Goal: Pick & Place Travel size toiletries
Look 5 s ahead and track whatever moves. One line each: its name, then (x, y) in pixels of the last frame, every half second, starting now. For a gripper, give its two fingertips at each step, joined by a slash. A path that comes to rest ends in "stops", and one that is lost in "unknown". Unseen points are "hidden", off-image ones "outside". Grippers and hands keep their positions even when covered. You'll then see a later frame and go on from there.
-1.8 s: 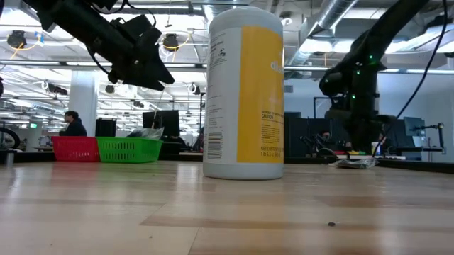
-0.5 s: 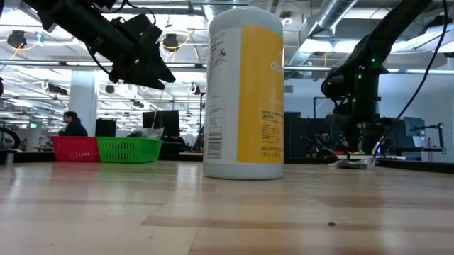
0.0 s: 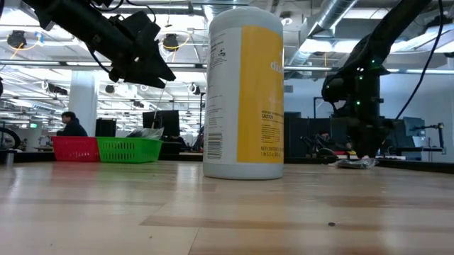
round mirror in clear plastic bag: (354, 164) (354, 164) (352, 164) (342, 164) (342, 161) (311, 142) (275, 108) hidden hidden hidden hidden
robot's left gripper: (165, 85)/(175, 79) (165, 84)/(175, 79) (166, 84)/(175, 78) (166, 84)/(175, 78) (166, 84)/(175, 78) (166, 84)/(175, 78) (169, 79)/(179, 71) (179, 59)/(189, 48) (191, 42)/(197, 26) (194, 27)/(197, 8) (204, 20)/outside
robot's right gripper: (363, 157)/(373, 157) (372, 158)/(381, 158) (373, 168)/(383, 168) (366, 168)/(369, 168) (364, 163)/(364, 163) (332, 139)/(332, 139) (297, 103)/(297, 103) (269, 68)/(269, 68) (251, 41)/(251, 41) (240, 21)/(240, 21) (238, 19)/(238, 19)

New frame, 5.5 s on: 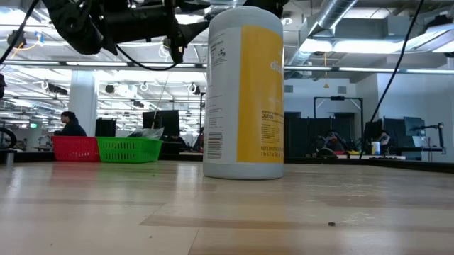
round mirror in clear plastic bag: (232, 16) (232, 15) (220, 22) (202, 34) (148, 72) (121, 105) (117, 123) (123, 128) (124, 131) (122, 134) (126, 136)
robot's left gripper: (210, 21)/(210, 5) (211, 8)/outside (212, 5)/(212, 4) (196, 28)/(196, 27) (146, 64)/(147, 64) (119, 97)/(120, 97) (116, 110)/(118, 110) (125, 125)/(127, 125) (125, 122)/(127, 122) (125, 122)/(129, 122) (134, 120)/(139, 120)
robot's right gripper: (237, 17)/(237, 17) (237, 17)/(237, 17) (240, 21)/(240, 21) (259, 45)/(261, 49) (264, 50)/(266, 54) (264, 50)/(266, 54) (263, 56)/(265, 59) (265, 60)/(267, 63) stops

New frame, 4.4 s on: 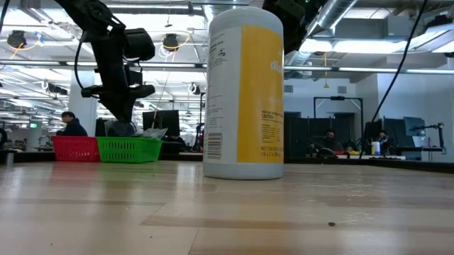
robot's left gripper: (124, 122)/(129, 123) (134, 120)/(138, 120) (138, 118)/(143, 118) (142, 114)/(147, 113) (145, 121)/(148, 120) (148, 125)/(151, 124) (170, 111)/(172, 109) (163, 87)/(164, 84) (148, 73)/(148, 70) (142, 67)/(141, 63) (141, 65)/(139, 61)
robot's right gripper: (265, 60)/(266, 63) (265, 60)/(266, 63) (265, 60)/(266, 63) (265, 60)/(267, 63) (265, 60)/(267, 63) (265, 60)/(267, 63) (254, 63)/(256, 66) (251, 59)/(252, 63) (276, 43)/(276, 48) (308, 44)/(306, 50) (332, 47)/(328, 53)

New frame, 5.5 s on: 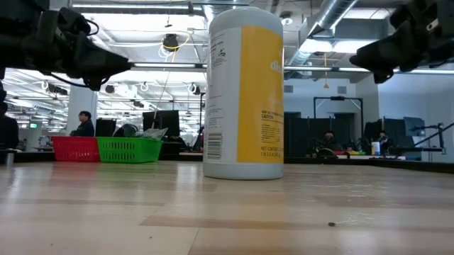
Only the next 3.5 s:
robot's right gripper: (352, 52)/(347, 59) (365, 60)/(359, 66) (364, 76)/(359, 82) stops

